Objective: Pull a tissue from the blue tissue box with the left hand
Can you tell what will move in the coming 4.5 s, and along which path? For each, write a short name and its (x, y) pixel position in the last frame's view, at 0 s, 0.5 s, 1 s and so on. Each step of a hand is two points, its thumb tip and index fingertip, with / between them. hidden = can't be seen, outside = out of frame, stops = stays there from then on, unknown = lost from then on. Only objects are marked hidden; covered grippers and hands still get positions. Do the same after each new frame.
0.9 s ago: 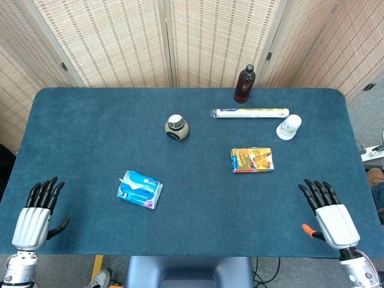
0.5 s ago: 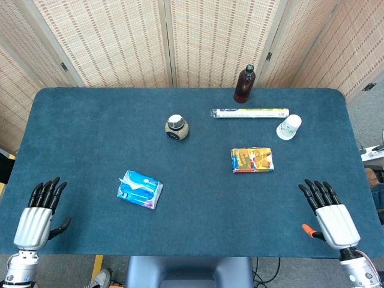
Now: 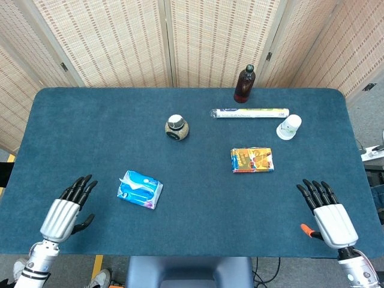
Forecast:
blue tissue pack: (140, 190) (140, 190) (140, 190) (140, 190) (140, 190) (147, 194) (159, 204) (164, 208) stops
white tissue: (134, 183) (134, 183) hidden hidden hidden hidden (143, 179) (130, 173) (101, 192) (109, 190)
left robot hand: (94, 215)/(97, 182) (124, 207)/(136, 179) (137, 204)/(150, 178) (145, 199)/(156, 181) (145, 194)/(150, 184) (145, 191)/(150, 183) (139, 178)/(143, 169) (119, 162)/(122, 154) (87, 178)/(89, 172) (83, 203)/(82, 169)

